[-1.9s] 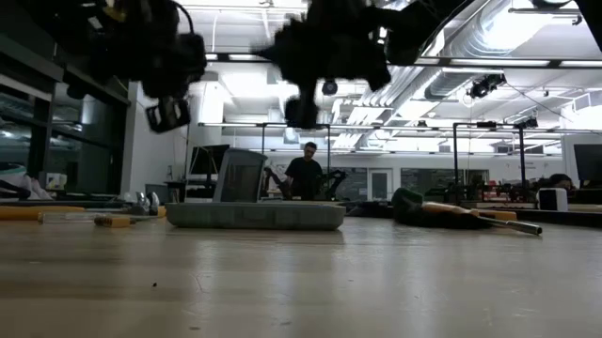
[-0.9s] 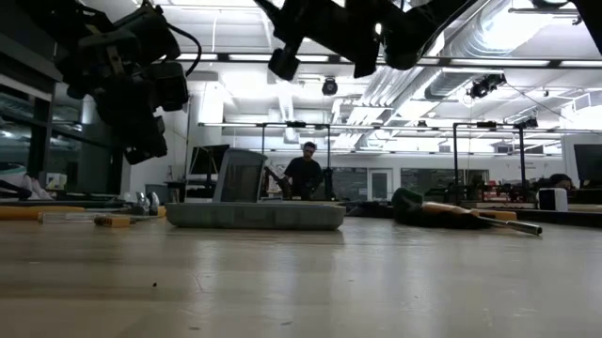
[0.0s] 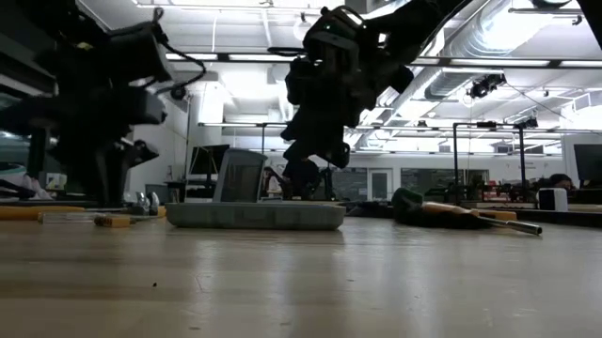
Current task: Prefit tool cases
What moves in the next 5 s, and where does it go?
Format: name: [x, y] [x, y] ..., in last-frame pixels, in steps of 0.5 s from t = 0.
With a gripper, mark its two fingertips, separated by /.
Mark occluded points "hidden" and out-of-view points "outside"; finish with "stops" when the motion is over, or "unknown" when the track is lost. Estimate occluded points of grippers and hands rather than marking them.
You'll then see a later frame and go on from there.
small orange bit holder: [112, 221] [127, 221] [134, 221] [134, 221] [142, 221] [151, 221] stops
robot's left gripper: [115, 206]/[104, 205] [147, 206]/[125, 208] [155, 203]/[131, 206] [148, 223]/[124, 227] [145, 228]/[133, 230] [162, 225]/[157, 226] [153, 226]/[152, 226] [152, 223]/[147, 224] [158, 214]/[145, 214] [170, 211]/[151, 211] [159, 233]/[135, 235]
robot's right gripper: [286, 142]/[288, 156] [287, 144]/[290, 158] [287, 144]/[290, 158] [293, 148]/[296, 163] [295, 170]/[302, 180] [288, 167]/[296, 178] [289, 169]/[298, 179] [291, 170]/[299, 180] [294, 172]/[302, 182] [294, 155]/[300, 164] [301, 155]/[307, 164]

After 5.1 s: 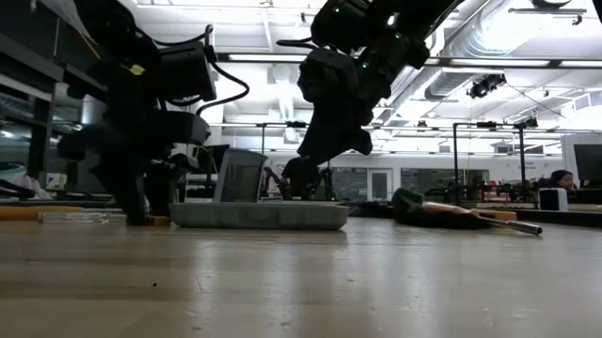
grey plastic tool case: [259, 216] [259, 216] [259, 216] [259, 216] [258, 216] [258, 216] [258, 216] [254, 216] [251, 216] [247, 216] [245, 216]
small orange bit holder: [148, 221] [145, 219] [141, 218] [144, 212] [159, 206] [182, 204] [204, 202] hidden hidden hidden hidden
robot's left gripper: [157, 234]/[135, 236] [144, 236]/[138, 237] [150, 226]/[146, 227] [148, 218]/[144, 218] [169, 189]/[168, 188] [223, 176]/[223, 172] [217, 209]/[216, 207] [211, 216]/[210, 215] [208, 217]/[206, 217] stops
robot's right gripper: [303, 157]/[309, 165] [312, 166]/[319, 173] [313, 166]/[321, 173] [309, 160]/[317, 167] [309, 156]/[316, 163] [301, 151]/[308, 158] [289, 140]/[297, 149] [267, 147]/[275, 158] [246, 165]/[254, 175] [214, 186]/[224, 194] [218, 197]/[228, 204]

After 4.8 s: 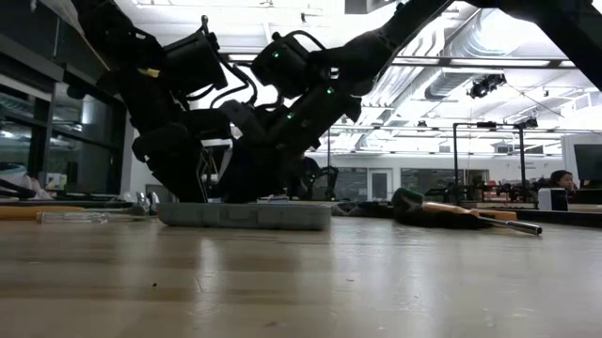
grey plastic tool case: [245, 216] [245, 216] [245, 216] [246, 216] [248, 216] [274, 215] [280, 215] [280, 215] [280, 215] [288, 216] [291, 216]
robot's left gripper: [205, 219]/[204, 220] [206, 219]/[203, 219] [210, 198]/[207, 195] [171, 184]/[171, 181] [156, 208]/[157, 206] [186, 229]/[186, 228] [192, 222]/[192, 222] [195, 221]/[195, 221] [194, 222]/[194, 222] [193, 222]/[193, 222] [187, 183]/[187, 183]
robot's right gripper: [217, 197]/[227, 204] [227, 209]/[237, 216] [227, 209]/[237, 216] [225, 181]/[235, 190] [223, 178]/[233, 187] [234, 189]/[244, 197] [242, 195]/[243, 195] [241, 192]/[241, 192] [239, 219]/[239, 219] [245, 173]/[245, 173] [267, 186]/[267, 186]

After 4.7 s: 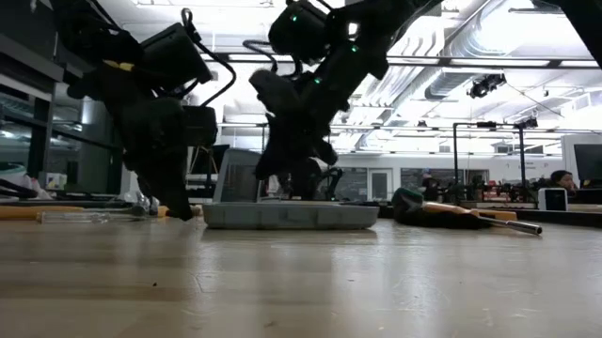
clear-handled tester screwdriver: [94, 217] [94, 217] [94, 217] [94, 217] [94, 217] [94, 217] [94, 217] [94, 217] [94, 217] [94, 217] [103, 208]
robot's left gripper: [188, 219]/[188, 219] [203, 168]/[203, 168] [248, 198]/[248, 198] [248, 222]/[248, 222] [249, 170]/[249, 170] [186, 163]/[186, 163] [144, 177]/[144, 175] [116, 177]/[117, 173] [95, 206]/[97, 205] [67, 231]/[70, 231] [80, 224]/[81, 223]
robot's right gripper: [260, 178]/[260, 178] [280, 197]/[280, 197] [294, 195]/[294, 195] [316, 225]/[316, 225] [310, 177]/[310, 177] [317, 154]/[317, 154] [335, 159]/[335, 159] [340, 163]/[340, 163] [343, 165]/[343, 165] stops

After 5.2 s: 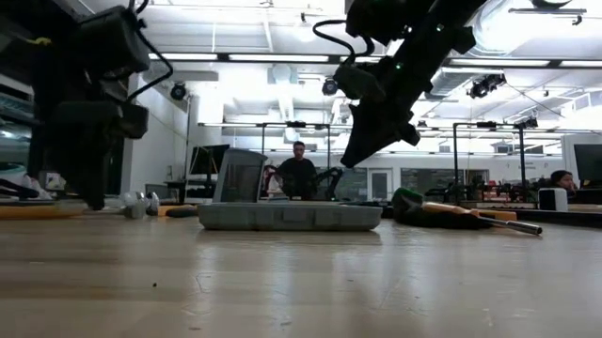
clear-handled tester screwdriver: [108, 204] [126, 207] [138, 210] [141, 214] [144, 218] stops
orange-handled bit driver: [481, 217] [481, 217] [481, 217] [483, 217] [484, 218] [467, 191] [370, 143] [290, 150] [281, 177] [278, 176] hidden
robot's left gripper: [98, 209]/[98, 208] [133, 184]/[134, 183] [123, 199]/[123, 199] [129, 197]/[134, 193] [132, 196]/[136, 193] [134, 196]/[138, 192] [148, 188]/[148, 184] [150, 188]/[150, 184] [159, 183]/[160, 179] stops
robot's right gripper: [346, 165]/[346, 165] [369, 146]/[369, 146] [433, 180]/[434, 180] [479, 222]/[494, 223] [497, 238]/[502, 238] [468, 197]/[469, 198] [376, 145]/[376, 145] [316, 183]/[316, 183] [309, 193]/[309, 193] [303, 191]/[302, 191] [299, 189]/[298, 189]

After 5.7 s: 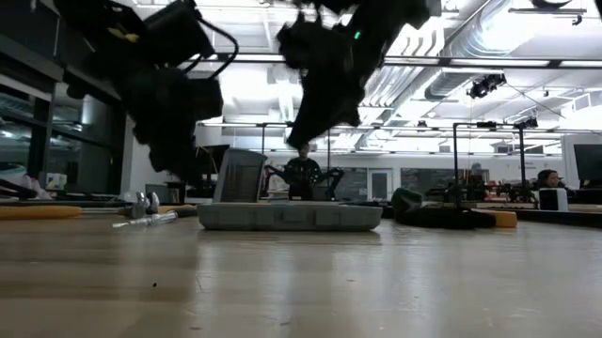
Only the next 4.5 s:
robot's left gripper: [201, 187]/[201, 185] [278, 94]/[279, 90] [282, 92]/[283, 89] [281, 95]/[282, 91] [281, 96]/[282, 92] [269, 114]/[270, 111] [236, 166]/[236, 166] [246, 187]/[246, 187] [242, 211]/[242, 211] [242, 209]/[242, 209]
robot's right gripper: [294, 147]/[294, 147] [349, 79]/[349, 79] [364, 61]/[364, 61] [364, 62]/[364, 62] [364, 62]/[364, 62] [361, 56]/[361, 56] [344, 127]/[344, 127] [323, 180]/[323, 180] [337, 210]/[337, 210] [345, 213]/[345, 213]

